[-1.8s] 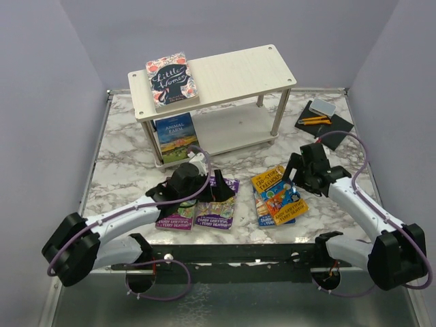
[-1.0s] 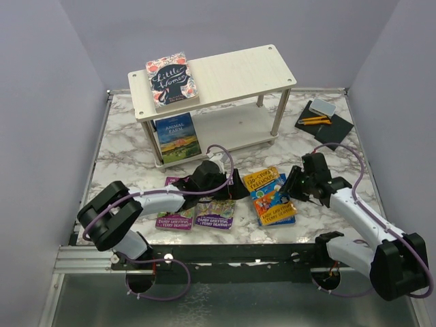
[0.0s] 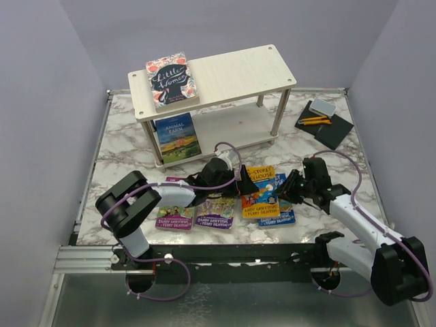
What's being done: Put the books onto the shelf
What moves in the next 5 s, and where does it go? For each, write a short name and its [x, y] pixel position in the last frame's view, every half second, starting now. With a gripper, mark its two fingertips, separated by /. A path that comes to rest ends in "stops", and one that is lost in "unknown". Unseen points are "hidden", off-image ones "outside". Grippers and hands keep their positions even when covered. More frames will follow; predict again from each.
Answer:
orange 130-Storey Treehouse book: [260, 192] [262, 193] [262, 193] [261, 194] [260, 195] [260, 195] [261, 192] [261, 184] [263, 170] [264, 160] [256, 154]
robot's left gripper: [241, 192]/[258, 190] [246, 193]/[263, 192] [248, 193]/[263, 192] [251, 196]/[255, 195] [250, 197]/[255, 195] [247, 200]/[256, 198] [253, 197]/[256, 196] [258, 188]/[260, 187] [256, 175]/[258, 175] [256, 165]/[257, 166] [245, 159]/[247, 159]
robot's right gripper: [274, 192]/[277, 195] [276, 196]/[279, 199] [278, 197]/[280, 199] [279, 198]/[281, 200] [278, 199]/[279, 201] [275, 200]/[276, 200] [274, 199]/[275, 200] [270, 190]/[278, 195] [271, 185]/[275, 185] [277, 190]/[275, 185] [276, 177]/[275, 175]

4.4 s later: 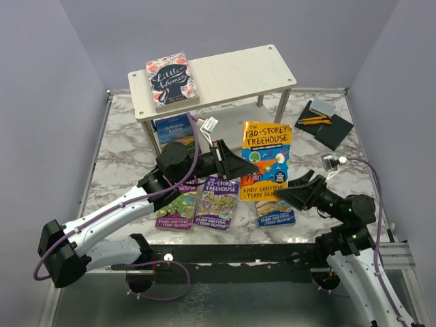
orange 130-Storey Treehouse book: [266, 161] [258, 155] [252, 147] [249, 141] [246, 119] [225, 82] [190, 61] [171, 63] [170, 69] [171, 71] [171, 73]
robot's left gripper: [256, 166]/[258, 166] [247, 161]/[249, 161] [241, 153]/[244, 153] [240, 148]/[242, 148] [224, 142]/[239, 143] [181, 148]/[203, 155] [183, 168]/[205, 179] [187, 175]/[207, 188] stops
robot's right gripper: [275, 190]/[274, 185] [277, 181]/[276, 177] [273, 167]/[272, 166] [265, 160]/[266, 160] [264, 143]/[265, 143] [250, 98]/[251, 98] [205, 75]/[206, 75] [184, 78]/[185, 79] [180, 80]/[182, 82] [179, 82]/[184, 86] [182, 80]/[193, 86]

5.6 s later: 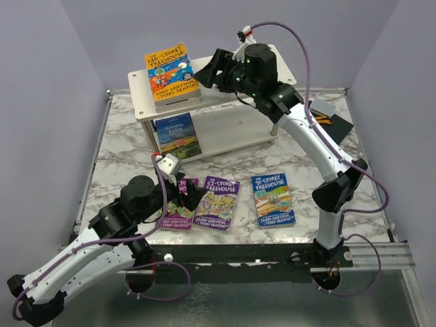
blue 91-Storey Treehouse book: [273, 200] [273, 200] [273, 200] [273, 200] [273, 200] [273, 200] [273, 200] [273, 200] [270, 199] [268, 196] [266, 192]
robot's left gripper: [186, 175]/[207, 188] [186, 174]/[206, 188] [186, 174]/[206, 188] [186, 174]/[206, 188] [188, 175]/[208, 188] [204, 179]/[224, 189] [233, 196]/[250, 203] [242, 200]/[260, 203] [249, 198]/[267, 199] [252, 189]/[271, 192] [246, 186]/[265, 190]
robot's right gripper: [194, 76]/[210, 79] [193, 62]/[204, 64] [184, 73]/[192, 74] [184, 75]/[193, 75] [222, 95]/[236, 94] [260, 153]/[279, 155] [272, 187]/[291, 194] [278, 197]/[296, 206] [278, 203]/[288, 209] [275, 200]/[286, 209] [274, 193]/[287, 202]

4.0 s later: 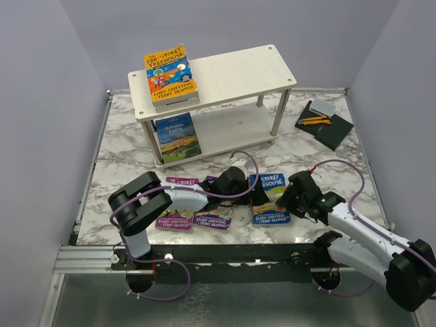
blue 91-Storey Treehouse book: [270, 199] [268, 196] [266, 192] [264, 189] [264, 189] [266, 192] [269, 195] [270, 198] [270, 193] [267, 178] [264, 162]
robot's left gripper: [249, 197]/[267, 199] [252, 189]/[271, 192] [246, 186]/[265, 190] [241, 185]/[259, 189] [244, 185]/[261, 188] [254, 186]/[264, 187] [258, 192]/[263, 191] [261, 199]/[264, 198] [266, 191]/[268, 190] [260, 175]/[262, 175] [252, 159]/[253, 160]
robot's right gripper: [279, 203]/[288, 209] [275, 200]/[286, 209] [274, 193]/[287, 202] [277, 194]/[277, 194] [277, 195]/[277, 195] [278, 199]/[279, 199] [280, 202]/[280, 203] [283, 206]/[283, 207] [279, 191]/[290, 200] [272, 177]/[283, 180] [267, 180]/[270, 171]

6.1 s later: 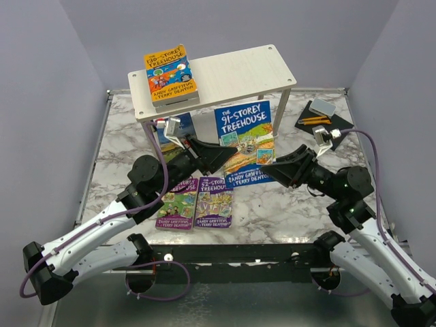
blue 91-Storey Treehouse book: [245, 144] [243, 141] [242, 139] [239, 126] [233, 98] [222, 66] [225, 58] [217, 63] [216, 67] [216, 70] [217, 71]
robot's left gripper: [233, 144]/[235, 146] [230, 141]/[232, 143] [228, 139]/[231, 140] [219, 135]/[230, 138] [189, 144]/[209, 148] [172, 160]/[196, 167] [178, 171]/[201, 181] stops
robot's right gripper: [261, 166]/[261, 163] [259, 165]/[259, 162] [257, 162]/[257, 162] [258, 156]/[258, 155] [251, 121]/[253, 121] [236, 88]/[238, 89] [238, 76]/[240, 77] [230, 79]/[232, 81] [229, 83]/[231, 85] [228, 82]/[232, 87] [231, 76]/[242, 82]

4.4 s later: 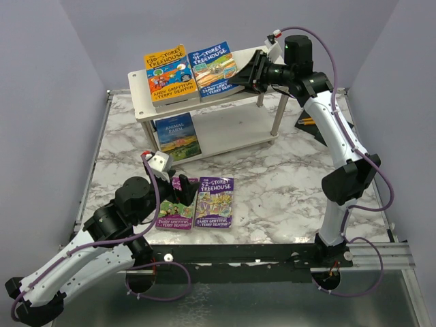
robot's left gripper: [177, 172]/[200, 182] [176, 171]/[199, 182] [176, 171]/[199, 182] [176, 171]/[199, 182] [176, 171]/[199, 182] [176, 171]/[198, 182] [176, 171]/[198, 182] [176, 171]/[199, 182] [182, 174]/[205, 183] [187, 191]/[210, 194] [190, 196]/[212, 197]
robot's right gripper: [228, 83]/[232, 87] [229, 77]/[238, 83] [241, 72]/[252, 76] [237, 62]/[247, 66] [227, 66]/[235, 69] [225, 69]/[231, 70] [222, 69]/[232, 72] [242, 81]/[255, 83] [264, 133]/[276, 133] [242, 190]/[254, 191] [229, 197]/[241, 198]

